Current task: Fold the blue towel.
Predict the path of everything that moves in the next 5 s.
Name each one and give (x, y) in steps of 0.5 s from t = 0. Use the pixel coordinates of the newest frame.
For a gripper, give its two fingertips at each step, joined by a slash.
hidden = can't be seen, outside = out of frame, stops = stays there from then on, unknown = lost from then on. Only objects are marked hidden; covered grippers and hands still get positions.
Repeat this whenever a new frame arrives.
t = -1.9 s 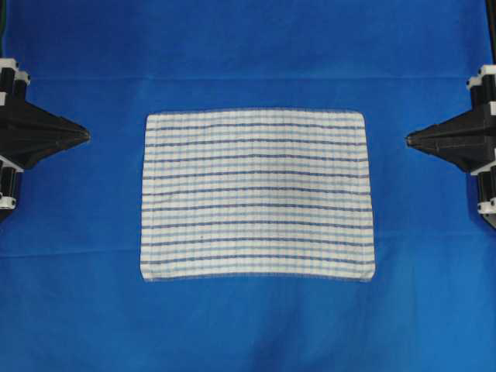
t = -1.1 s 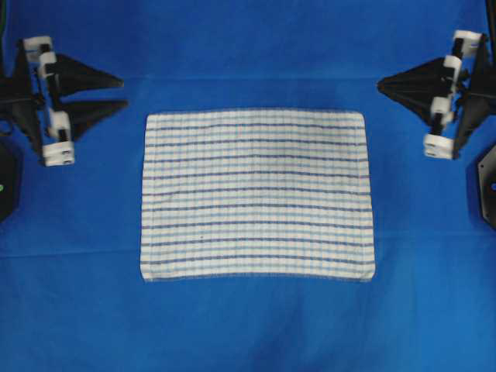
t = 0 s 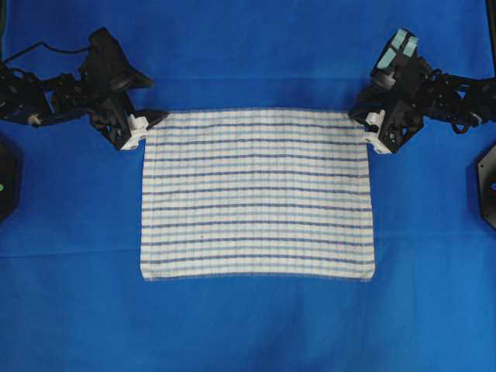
blue-striped white towel: (257, 194) (257, 194) (257, 196) (257, 201) (257, 206) (257, 213) (257, 225) (256, 230) stops
robot's left gripper: (151, 83)/(169, 119) (163, 113)/(164, 116) (162, 112)/(163, 115) (159, 99)/(161, 102) (162, 125)/(163, 128) (161, 182)/(162, 186) (154, 229)/(154, 233) (154, 247)/(154, 251) (154, 240)/(152, 257) (159, 192)/(159, 235) (159, 172)/(162, 213)
robot's right gripper: (349, 123)/(366, 92) (352, 121)/(358, 109) (350, 111)/(356, 99) (352, 101)/(359, 88) (356, 126)/(361, 113) (364, 183)/(367, 168) (372, 227)/(372, 211) (367, 251)/(366, 235) (359, 261)/(359, 234) (353, 227)/(359, 185) (352, 207)/(362, 168)

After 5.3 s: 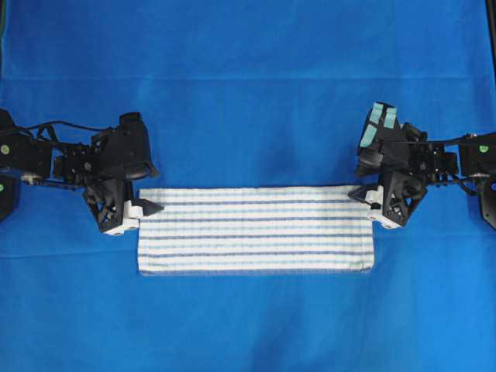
blue-striped white towel: (256, 230) (256, 227) (256, 224) (262, 205) (271, 177) (280, 148) (301, 146) (320, 149) (315, 153) (285, 157) (277, 155)
robot's left gripper: (157, 172)/(161, 211) (155, 190)/(155, 193) (154, 189)/(155, 193) (154, 175)/(154, 179) (165, 187)/(165, 191) (232, 231)/(231, 236) (292, 252)/(292, 257) (344, 257)/(344, 262) (310, 254)/(310, 258) (263, 251)/(263, 255) (261, 240)/(262, 265)
robot's right gripper: (351, 205)/(361, 168) (355, 198)/(359, 185) (355, 196)/(358, 183) (368, 178)/(370, 163) (363, 140)/(368, 125) (331, 70)/(339, 57) (298, 33)/(306, 20) (328, 38)/(336, 25) (300, 43)/(308, 30) (257, 44)/(264, 31) (257, 45)/(266, 28)

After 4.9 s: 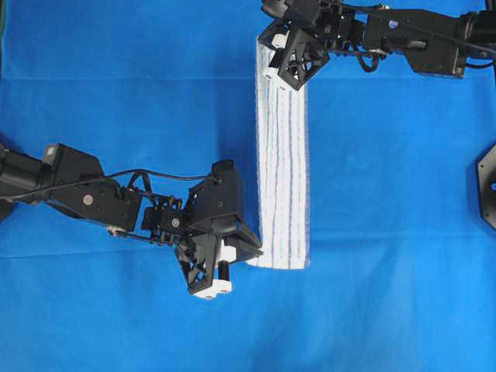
blue-striped white towel: (282, 155) (265, 156) (265, 156) (265, 156) (265, 156) (265, 156) (265, 155) (266, 152) (266, 143) (266, 134) (266, 143)
robot's left gripper: (262, 247)/(262, 255) (230, 223)/(231, 267) (189, 145)/(189, 193) (154, 109)/(154, 159) (169, 73)/(178, 120) (207, 26)/(230, 66) (230, 32)/(253, 66) (241, 44)/(246, 51) (245, 44)/(247, 47) (244, 24)/(246, 27) (247, 48)/(249, 52)
robot's right gripper: (257, 44)/(264, 31) (264, 39)/outside (320, 79)/(335, 32) (357, 114)/(367, 66) (351, 87)/(366, 43) (318, 53)/(342, 16) (301, 65)/(324, 33) (301, 60)/(309, 48) (300, 56)/(308, 44) (299, 38)/(308, 26) (301, 65)/(310, 51)

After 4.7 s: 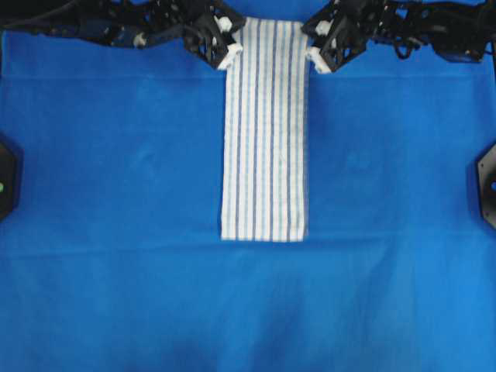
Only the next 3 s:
blue-striped white towel: (266, 131) (266, 151) (266, 170) (266, 186) (265, 188) stops
robot's left gripper: (246, 19)/(248, 22) (247, 75)/(248, 79) (249, 167)/(250, 171) (239, 221)/(239, 225) (236, 222)/(236, 227) (233, 202)/(227, 247) (206, 178)/(199, 225)
robot's right gripper: (301, 34)/(311, 22) (304, 89)/(312, 75) (306, 165)/(310, 149) (306, 213)/(308, 196) (303, 216)/(304, 198) (298, 233)/(303, 190) (319, 197)/(322, 147)

